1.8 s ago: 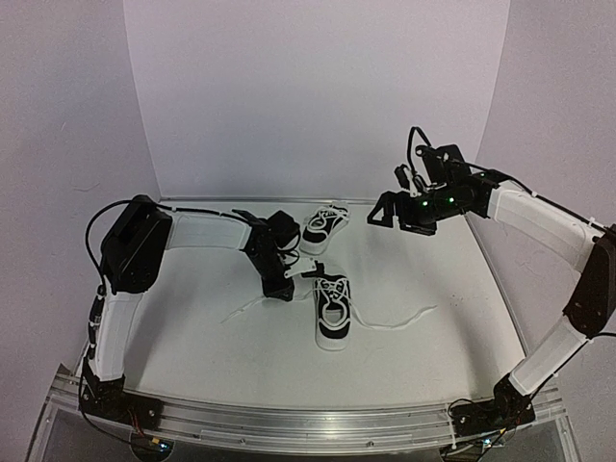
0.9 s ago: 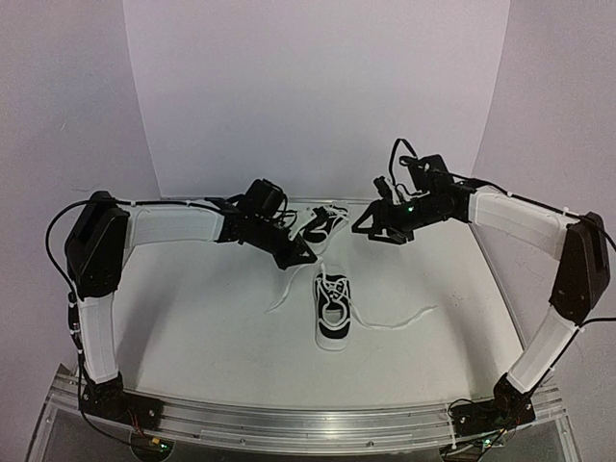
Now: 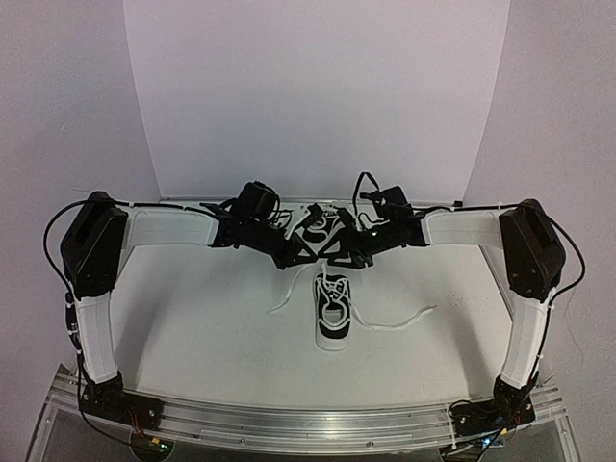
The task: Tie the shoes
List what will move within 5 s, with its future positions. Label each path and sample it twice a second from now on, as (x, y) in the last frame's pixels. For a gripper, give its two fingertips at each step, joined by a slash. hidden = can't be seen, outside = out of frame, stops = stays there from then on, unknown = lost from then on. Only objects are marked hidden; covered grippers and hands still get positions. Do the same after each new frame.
left gripper: (316, 261)/(317, 259) (314, 263)/(316, 261) (312, 277)/(315, 273) (320, 278)/(323, 273) (325, 269)/(327, 265) (321, 262)/(322, 260) (314, 254)/(316, 253) (313, 252)/(315, 250) (314, 270)/(316, 266) (317, 279)/(320, 276) (318, 273)/(320, 271)
right gripper: (318, 256)/(327, 264) (319, 256)/(322, 258) (324, 254)/(326, 256) (330, 255)/(332, 257) (328, 254)/(334, 259) (324, 253)/(337, 261) (322, 264)/(333, 270) (321, 268)/(323, 269) (330, 268)/(332, 269) (336, 266)/(338, 268) (336, 263)/(341, 266)

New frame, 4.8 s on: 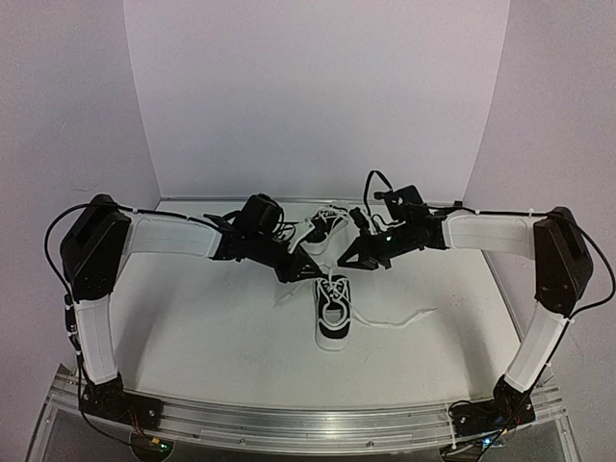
left gripper: (322, 276)/(324, 274) (309, 269)/(311, 266) (312, 276)/(315, 273) (312, 266)/(315, 264) (315, 256)/(317, 253) (315, 256)/(317, 253) (316, 256)/(318, 253) (311, 273)/(315, 269) (323, 294)/(328, 290) (333, 279)/(338, 273) (339, 282)/(341, 279)

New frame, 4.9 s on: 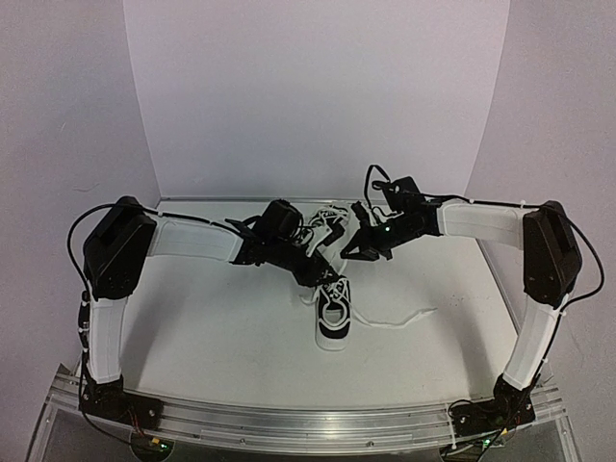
right gripper: (340, 256)/(342, 258) (340, 256)/(342, 258) (344, 256)/(357, 263) (336, 266)/(350, 274) (332, 268)/(337, 270) (332, 268)/(336, 269) (332, 266)/(339, 270) (375, 286)/(393, 297) (404, 320)/(423, 329) (402, 313)/(414, 316) (374, 256)/(377, 258)

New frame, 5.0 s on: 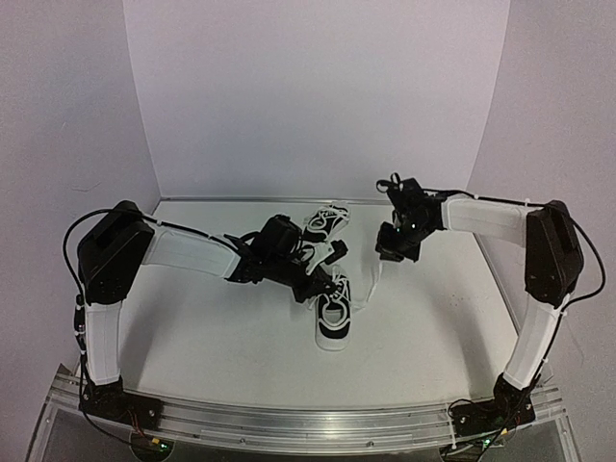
white shoelace: (341, 288) (325, 281) (317, 290) stops
left gripper: (335, 290)/(338, 287) (334, 291)/(337, 289) (336, 296)/(339, 294) (334, 301)/(337, 298) (336, 296)/(339, 293) (336, 295)/(339, 292) (336, 293)/(339, 290) (336, 293)/(338, 288) (306, 290)/(310, 286) (285, 295)/(290, 291) (288, 308)/(292, 305)
right gripper: (379, 257)/(382, 259) (302, 240)/(304, 243) (315, 236)/(331, 249) (327, 267)/(335, 278) (344, 255)/(358, 267) (347, 278)/(359, 289) (335, 287)/(343, 295) (332, 283)/(335, 286) stops

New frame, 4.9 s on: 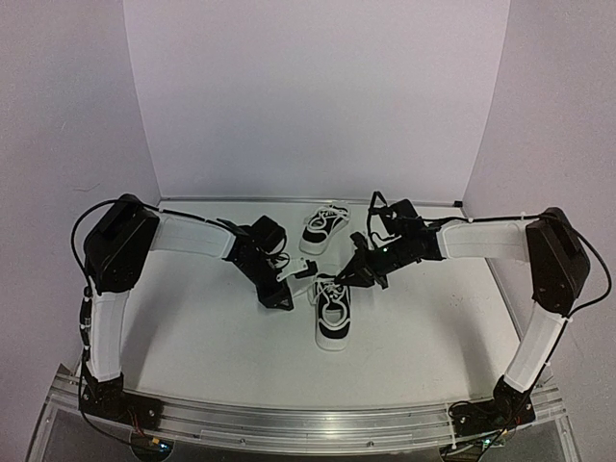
white shoelace: (317, 291) (317, 289) (319, 289) (329, 296) (337, 298) (334, 298) stops
left gripper: (289, 311)/(294, 308) (284, 297)/(287, 294) (288, 295)/(290, 292) (343, 322)/(346, 319) (376, 306)/(380, 302) (318, 271)/(322, 266) (301, 269)/(306, 263) (309, 282)/(314, 278) (314, 303)/(318, 299) (315, 302)/(318, 298) (311, 298)/(313, 294)
right gripper: (333, 282)/(335, 284) (332, 279)/(334, 281) (333, 276)/(335, 278) (335, 269)/(336, 271) (329, 267)/(331, 269) (321, 269)/(323, 271) (305, 267)/(318, 276) (325, 259)/(338, 266) (328, 275)/(338, 280) (329, 279)/(337, 284) (331, 280)/(337, 285)

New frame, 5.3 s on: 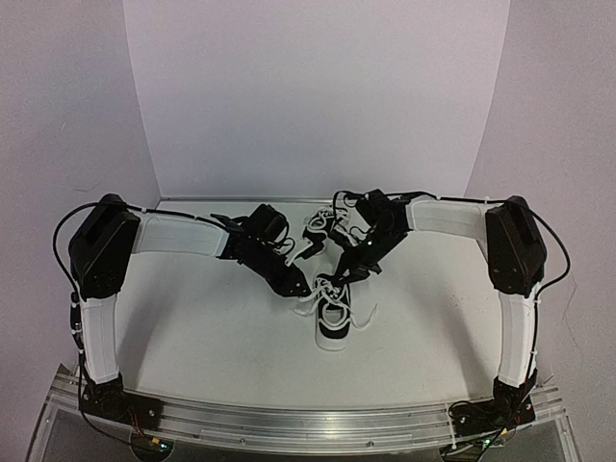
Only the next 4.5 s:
left gripper: (308, 295)/(311, 293) (306, 295)/(309, 293) (305, 296)/(308, 293) (303, 298)/(306, 295) (298, 296)/(301, 293) (297, 288)/(302, 285) (308, 274)/(315, 270) (327, 296)/(333, 293) (327, 300)/(332, 297) (333, 288)/(336, 285)

